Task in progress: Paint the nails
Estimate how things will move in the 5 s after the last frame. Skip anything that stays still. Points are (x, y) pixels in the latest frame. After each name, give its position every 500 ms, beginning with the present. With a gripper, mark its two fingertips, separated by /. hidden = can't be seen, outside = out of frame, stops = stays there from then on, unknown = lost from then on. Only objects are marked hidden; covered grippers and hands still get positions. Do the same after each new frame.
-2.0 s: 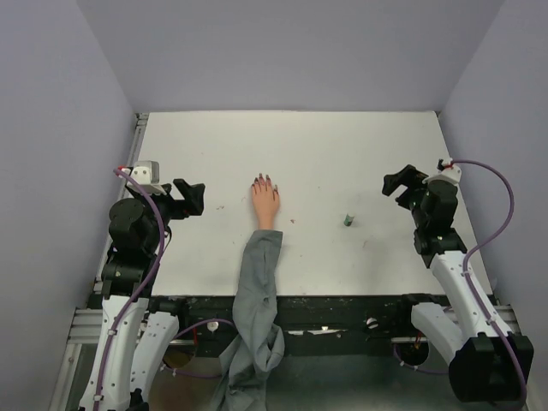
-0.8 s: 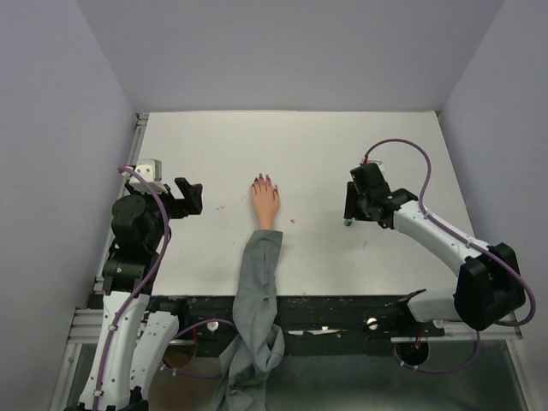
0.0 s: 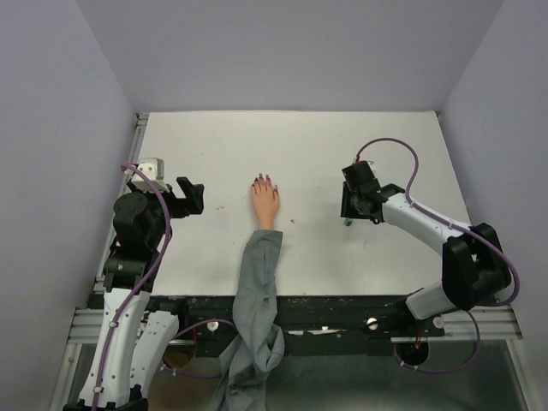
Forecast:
green nail polish bottle: (348, 222) (346, 220) (340, 214) (288, 218) (283, 222) (279, 223) (279, 224) (281, 231) (272, 229) (259, 222) (249, 217)
white brush cap: hidden hidden hidden (297, 212) hidden hidden hidden hidden hidden (270, 215) hidden
robot's left gripper: (172, 185)/(203, 184) (172, 185)/(203, 184) (199, 188)/(227, 195) (271, 218)/(283, 242) (278, 225)/(288, 245) (277, 220)/(289, 241) (284, 226)/(287, 233) (289, 238)/(291, 245) (287, 239)/(288, 246) (262, 216)/(268, 222) (253, 209)/(260, 215)
robot's right gripper: (345, 212)/(357, 213) (346, 212)/(353, 212) (341, 206)/(345, 206) (297, 204)/(300, 204) (286, 210)/(288, 210) (278, 213)/(280, 213) (279, 212)/(281, 212) (282, 222)/(283, 220) (281, 226)/(283, 217) (277, 191)/(290, 186) (253, 201)/(267, 200)

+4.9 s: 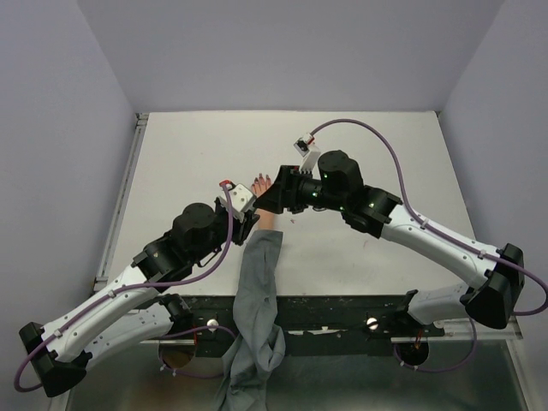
green nail polish bottle: (249, 217) (249, 217) (252, 218) (254, 220) (257, 224) (260, 232) (256, 230) (242, 215) (236, 207) stops
white brush cap: hidden hidden hidden hidden (266, 215) (267, 221) (263, 221) (247, 204) (240, 196) stops
robot's left gripper: (253, 209)/(260, 215) (253, 209)/(260, 215) (255, 211)/(262, 217) (263, 216)/(268, 222) (270, 222)/(273, 230) (276, 240)/(276, 248) (272, 235)/(273, 243) (252, 209)/(258, 216) (241, 202)/(249, 207) stops
robot's right gripper: (255, 202)/(269, 200) (244, 200)/(254, 199) (249, 208)/(256, 207) (256, 209)/(260, 207) (259, 216)/(262, 213) (264, 234)/(264, 228) (262, 232)/(264, 216) (267, 198)/(275, 192) (246, 206)/(255, 203) (238, 194)/(246, 192) (234, 192)/(241, 191)

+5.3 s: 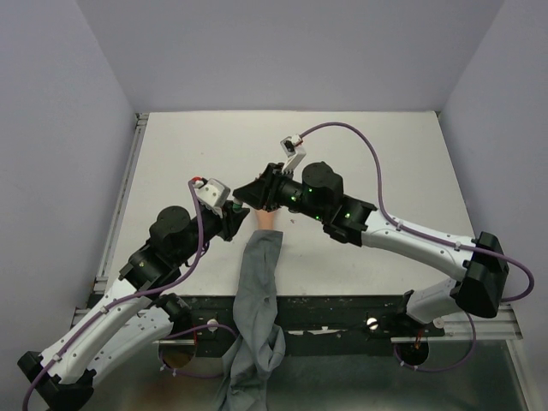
green nail polish bottle: (236, 207) (243, 214) (252, 222) (251, 223) (251, 223) (247, 218) (244, 215) (242, 212) (241, 211) (246, 214) (255, 221)
white brush cap: (239, 198) (247, 203) (257, 209) (257, 211) (257, 212) (253, 207) hidden hidden hidden hidden (261, 208)
robot's left gripper: (243, 204)/(250, 209) (254, 207)/(259, 213) (267, 220)/(269, 229) (272, 230)/(272, 240) (271, 234)/(271, 243) (257, 213)/(261, 220) (245, 204)/(251, 209) (248, 206)/(254, 211) (250, 208)/(256, 213) (258, 209)/(263, 215) (271, 221)/(273, 230)
robot's right gripper: (234, 192)/(239, 192) (242, 195)/(246, 193) (252, 210)/(254, 204) (257, 220)/(258, 213) (257, 224)/(259, 214) (263, 196)/(272, 187) (242, 202)/(251, 199) (238, 200)/(246, 197) (238, 199)/(243, 197) (244, 198)/(249, 195) (256, 211)/(259, 206)

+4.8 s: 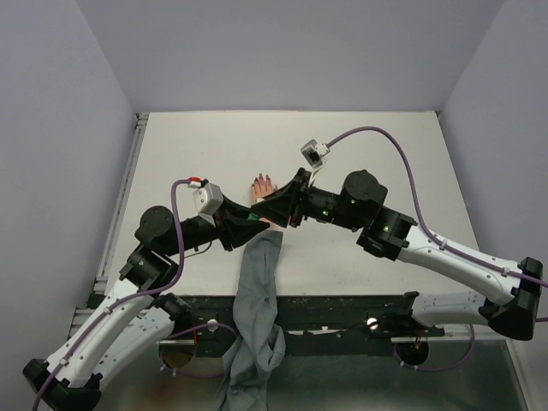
green nail polish bottle: (253, 218) (258, 227) (254, 224) (240, 209) (237, 209) (239, 212) (245, 214) (251, 217) (250, 219) (242, 213) (237, 209)
white brush cap: (259, 205) (264, 215) (259, 215) (245, 199) (241, 199) hidden hidden (257, 203) (256, 207) (246, 203) (240, 199)
robot's left gripper: (267, 216)/(270, 224) (274, 227)/(275, 236) (267, 225)/(269, 233) (245, 205)/(252, 211) (246, 207)/(252, 212) (249, 208)/(255, 214) (252, 209)/(258, 215) (265, 214)/(269, 221) (266, 218)/(269, 225) (249, 207)/(255, 213) (246, 207)/(252, 212)
robot's right gripper: (252, 206)/(256, 201) (259, 218)/(262, 211) (271, 201)/(282, 187) (246, 204)/(255, 200) (238, 203)/(246, 200) (235, 201)/(243, 199) (242, 199)/(243, 198) (254, 202)/(256, 200) (253, 208)/(264, 196) (255, 198)/(268, 190) (237, 205)/(247, 200)

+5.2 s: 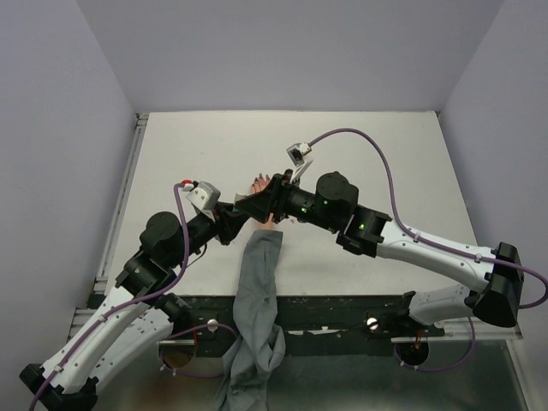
green nail polish bottle: (236, 209) (238, 211) (241, 214) (248, 215) (254, 223) (259, 229) (261, 234) (253, 226) (239, 210) stops
white brush cap: (239, 199) (239, 199) hidden hidden hidden (267, 209) (280, 207) (301, 190) (301, 181) (290, 183) (283, 181)
robot's left gripper: (246, 207)/(252, 212) (248, 209)/(255, 214) (250, 210)/(256, 216) (259, 211)/(264, 218) (267, 216)/(271, 224) (275, 233)/(276, 242) (274, 236)/(275, 244) (259, 219)/(263, 227) (247, 207)/(252, 213) stops
robot's right gripper: (236, 204)/(245, 200) (232, 202)/(241, 198) (235, 199)/(239, 198) (244, 197)/(249, 195) (253, 202)/(258, 199) (256, 211)/(259, 205) (273, 207)/(276, 200) (286, 183)/(291, 179) (297, 174)/(302, 174) (283, 180)/(288, 179) (279, 174)/(284, 174)

